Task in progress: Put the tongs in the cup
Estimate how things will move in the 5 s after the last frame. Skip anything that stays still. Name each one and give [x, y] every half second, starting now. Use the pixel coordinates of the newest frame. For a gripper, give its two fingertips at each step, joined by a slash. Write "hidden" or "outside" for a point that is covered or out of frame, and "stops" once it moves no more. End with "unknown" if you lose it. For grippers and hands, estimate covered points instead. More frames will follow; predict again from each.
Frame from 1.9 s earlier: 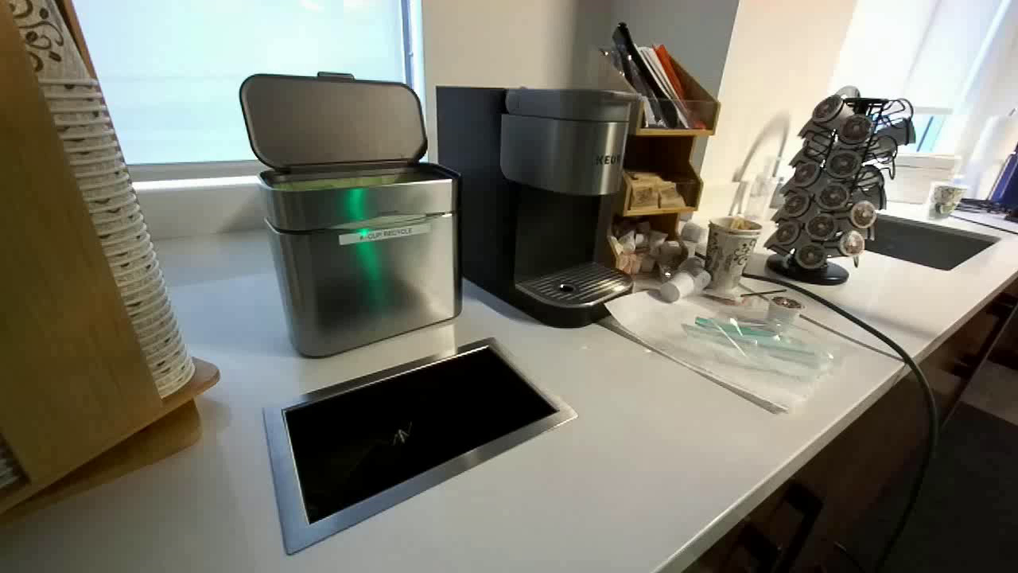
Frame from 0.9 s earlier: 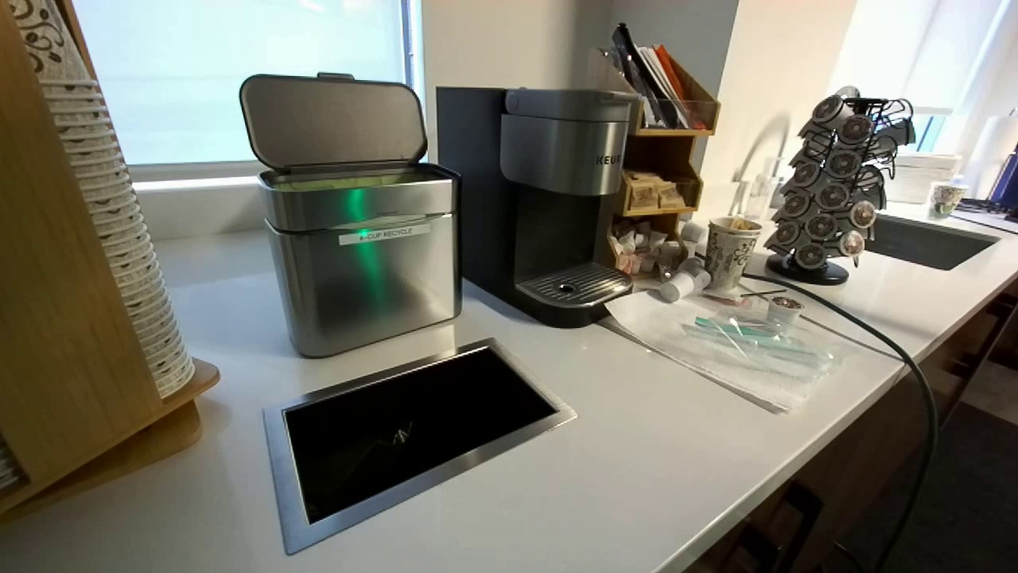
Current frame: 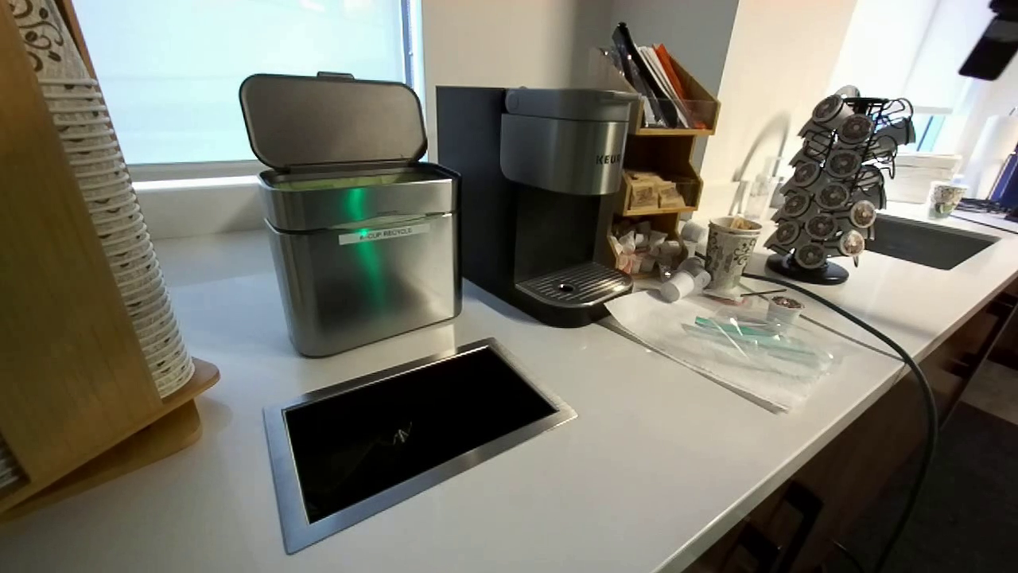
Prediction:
gripper: [1016, 42]/[977, 79] [920, 29]/[857, 68] [901, 28]/[837, 64] [821, 38]/[761, 44] [770, 48]/[719, 45] [765, 44]/[714, 41] [721, 46]/[673, 43] [683, 65]/[639, 53] [669, 74]/[627, 63] [661, 82]/[621, 73] [648, 85]/[625, 80]

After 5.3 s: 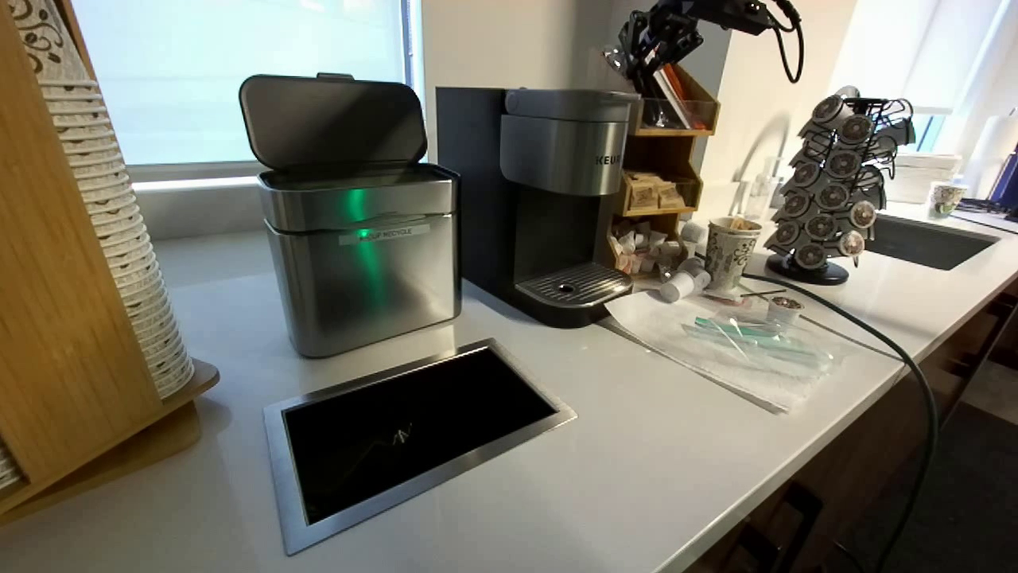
black tongs: [644, 73] [647, 49] [662, 35] [653, 34] [645, 34] [644, 37] [645, 35] [648, 36] [653, 44] [665, 33] hidden
gripper: [643, 80]/[630, 77] [650, 44]/[638, 43] [666, 44]/[654, 43] [670, 44]/[658, 42] [650, 35]/[639, 33] [647, 41]/[636, 38] [648, 39]/[638, 36] [651, 41]/[641, 38] [656, 51]/[645, 49] [677, 23]/[665, 21] outside

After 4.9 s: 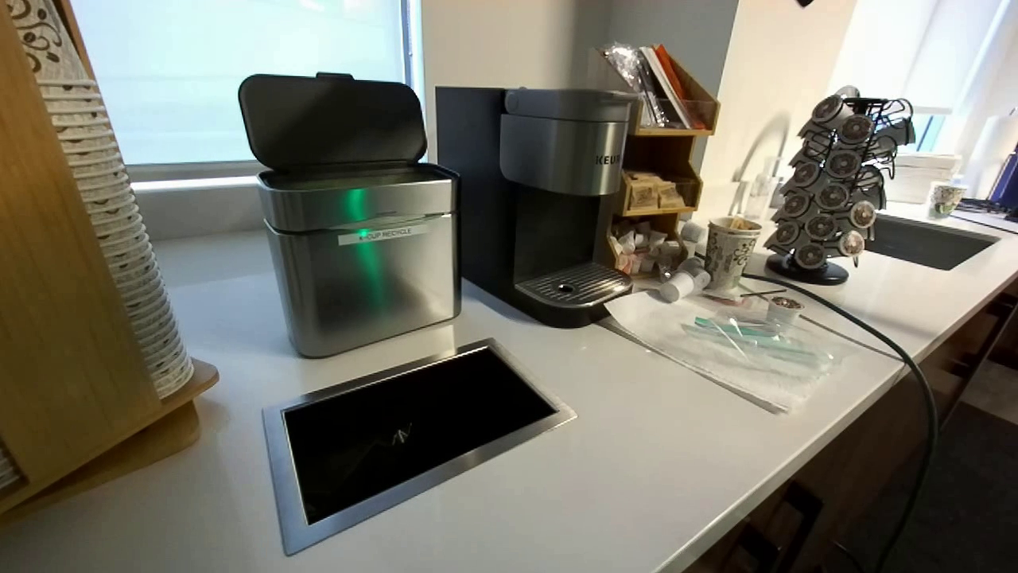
black tongs: hidden hidden hidden [868, 4] [838, 22] [818, 56] [811, 62] [804, 83] [787, 88] [741, 102] [737, 121]
gripper: outside outside outside outside [856, 20]/[835, 29] [840, 60]/[820, 68] [822, 65]/[802, 73] [812, 88]/[793, 94] [792, 86]/[774, 91] [737, 106]/[722, 110] [731, 126]/[716, 130]

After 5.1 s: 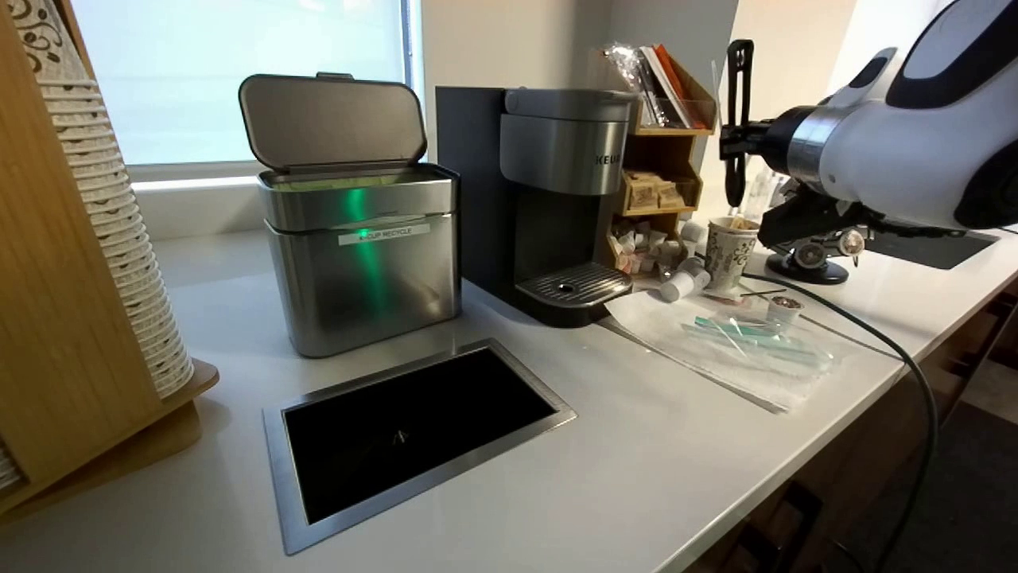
black tongs: [736, 124] [762, 123] [787, 123] [772, 141] [751, 162] [749, 180] [743, 195] [732, 198] [722, 194] [706, 201] [697, 211]
gripper: [739, 128]/[724, 132] [804, 146]/[788, 149] [793, 124]/[777, 125] [772, 144]/[757, 145] [753, 159]/[738, 160] [753, 181]/[738, 182] [745, 193]/[731, 194] [747, 198]/[716, 201] [755, 195]/[701, 200] [762, 173]/[706, 177] [752, 176]/[698, 186]

